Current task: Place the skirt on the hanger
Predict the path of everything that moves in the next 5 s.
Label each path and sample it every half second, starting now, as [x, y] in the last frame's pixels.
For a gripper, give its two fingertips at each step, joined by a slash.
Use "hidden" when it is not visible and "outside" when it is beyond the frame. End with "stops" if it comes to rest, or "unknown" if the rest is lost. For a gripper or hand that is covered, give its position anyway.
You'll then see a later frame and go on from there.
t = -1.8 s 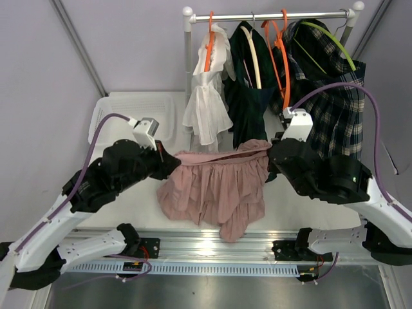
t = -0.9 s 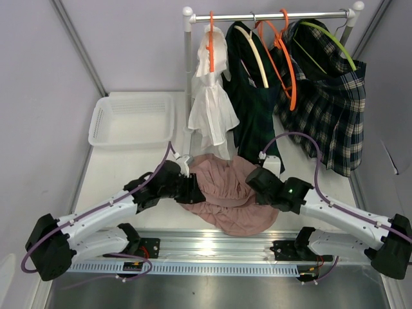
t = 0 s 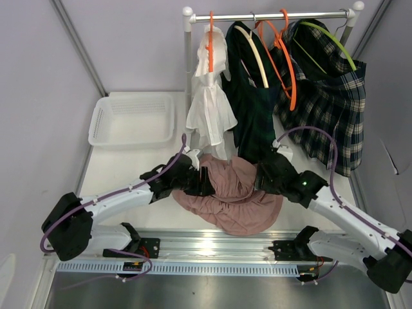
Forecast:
orange hanger: [281, 61] [281, 61] [281, 61] [281, 61] [281, 61] [281, 61] [282, 60] [284, 58] [298, 59] [303, 96] [298, 160]
robot's right gripper: [255, 183]/[272, 186] [263, 126]/[285, 128] [306, 50]/[325, 55] [290, 46]/[309, 47] [268, 49]/[287, 47] [274, 52]/[289, 51] [281, 52]/[284, 51] [283, 49]/[285, 49] [295, 46]/[298, 46] [305, 80]/[308, 80] [298, 149]/[300, 149]

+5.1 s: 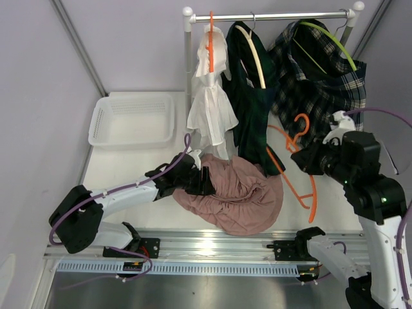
orange hanger: [297, 167] [272, 194] [267, 201] [261, 204] [258, 206] [258, 207] [256, 208] [254, 204] [252, 202] stops
robot's left gripper: [205, 190]/[215, 191] [205, 187]/[216, 188] [205, 186]/[216, 187] [201, 183]/[213, 183] [198, 179]/[209, 179] [194, 177]/[206, 177] [190, 179]/[202, 178] [189, 180]/[201, 179] [188, 181]/[199, 180] stops
robot's right gripper: [293, 155]/[295, 155] [270, 190]/[272, 189] [266, 197]/[268, 196] [262, 202]/[264, 201] [264, 198]/[266, 197] [260, 202]/[261, 201] [257, 205]/[258, 204] [256, 201]/[258, 200] [251, 199]/[253, 198] stops

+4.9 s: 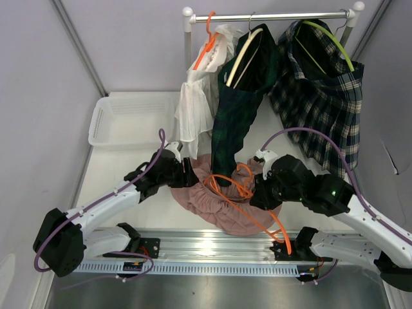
orange hanger: [251, 204] [251, 208] [251, 208] [252, 208] [252, 208] [252, 208] [252, 208] [252, 207] [249, 201] [251, 195] [249, 198]
robot's left gripper: [186, 180]/[198, 180] [186, 181]/[197, 182] [196, 181]/[206, 184] [198, 183]/[209, 187] [199, 181]/[209, 184] [199, 180]/[210, 184] [204, 182]/[212, 184] [206, 184]/[206, 184] [206, 177]/[206, 177] stops
robot's right gripper: [251, 202]/[252, 201] [252, 206]/[253, 205] [252, 205]/[254, 204] [252, 205]/[254, 204] [253, 205]/[255, 204] [253, 205]/[255, 204] [254, 206]/[255, 205] [254, 206]/[256, 205] [246, 197]/[247, 196] [248, 191]/[249, 189] [245, 195]/[247, 194]

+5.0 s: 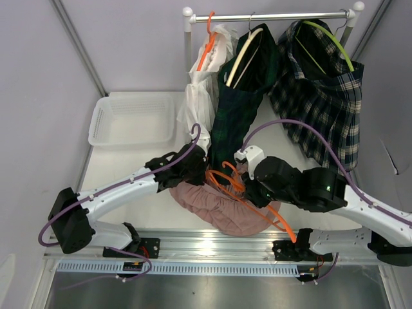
pink skirt: [227, 196] [226, 197] [225, 198] [223, 199] [223, 199] [223, 199] [221, 200] [220, 200] [219, 199] stops
orange hanger: [249, 198] [243, 199] [236, 199] [230, 200] [229, 199] [226, 198] [223, 198] [222, 197] [220, 197] [218, 197] [215, 196]
robot's left gripper: [204, 178]/[204, 178] [203, 177]/[203, 177] [203, 176]/[203, 176] [200, 180]/[202, 181] [192, 176]/[201, 181] [188, 177]/[199, 186] [187, 177]/[198, 190] [203, 177]/[213, 189] [207, 177]/[217, 185] [212, 180]/[218, 184] [215, 181]/[215, 181]
robot's right gripper: [245, 195]/[247, 193] [239, 196]/[241, 194] [231, 196]/[233, 195] [229, 200]/[230, 198] [228, 197]/[229, 196] [226, 198]/[227, 196] [221, 198]/[222, 197] [221, 197]/[222, 196] stops

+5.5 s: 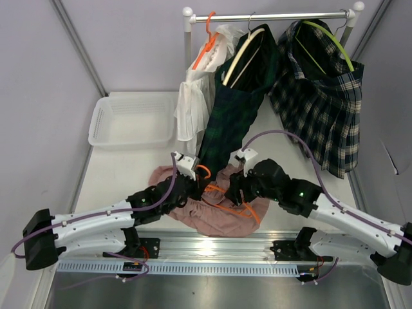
pink skirt: [212, 199] [211, 199] [210, 199] [210, 199] [210, 199] [210, 198] [209, 198] [206, 197] [202, 196] stops
orange hanger: [209, 195] [207, 194] [206, 194] [205, 194] [204, 192] [201, 186] [196, 180] [192, 176] [189, 175] [189, 174] [194, 172]
robot's left gripper: [208, 180]/[208, 180] [205, 179]/[205, 179] [205, 179]/[205, 179] [204, 179]/[204, 179] [204, 179]/[204, 179] [198, 172]/[198, 172] [191, 166]/[191, 166] [186, 163]/[186, 163] [183, 162]/[183, 162] [183, 163]/[183, 163] [192, 159]/[192, 159]
robot's right gripper: [226, 194]/[238, 186] [237, 185]/[246, 182] [230, 194]/[236, 192] [229, 197]/[236, 194] [231, 193]/[234, 192] [238, 190]/[238, 190] [243, 191]/[243, 191] [246, 191]/[246, 191] [249, 191]/[249, 191] [248, 181]/[248, 181] [239, 171]/[239, 171]

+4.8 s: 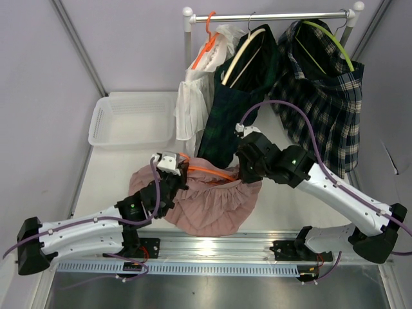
pink skirt: [198, 195] [207, 193] [216, 193] [224, 195] [228, 199] [233, 203] [244, 209] [262, 196] [282, 177] [289, 158] [293, 151]
orange hanger: [190, 174] [198, 170] [205, 169] [213, 171] [216, 168] [220, 169] [233, 171] [258, 151] [287, 124] [304, 106] [300, 98]
robot's left gripper: [187, 162]/[187, 162] [198, 158]/[198, 158] [215, 156]/[215, 156] [219, 160]/[219, 160] [220, 156]/[220, 156] [225, 157]/[225, 157] [226, 152]/[237, 160] [216, 135]/[231, 143] [201, 130]/[217, 137] [202, 137]/[217, 145] [201, 141]/[215, 150]
robot's right gripper: [241, 175]/[241, 175] [233, 167]/[233, 167] [229, 165]/[229, 165] [234, 175]/[241, 172] [234, 173]/[247, 164] [231, 176]/[233, 174] [240, 179]/[242, 178] [270, 167]/[273, 167] [288, 138]/[292, 138] [305, 119]/[309, 119] [304, 99]/[307, 99]

